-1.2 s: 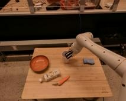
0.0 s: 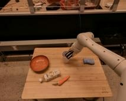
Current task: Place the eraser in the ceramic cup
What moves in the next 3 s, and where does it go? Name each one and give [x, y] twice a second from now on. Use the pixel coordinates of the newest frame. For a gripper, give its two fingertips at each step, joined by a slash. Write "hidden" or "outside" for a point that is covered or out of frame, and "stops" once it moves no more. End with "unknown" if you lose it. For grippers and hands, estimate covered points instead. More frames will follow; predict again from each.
black and white striped eraser: [69, 55] [69, 55] [69, 55] [69, 55] [69, 55] [69, 55] [72, 55]
robot's right gripper: [71, 55]/[70, 55] [71, 55]/[70, 55] [70, 55]/[70, 55] [70, 56]/[69, 54] [71, 57]/[68, 54] [73, 59]/[66, 51] [74, 59]/[66, 50]

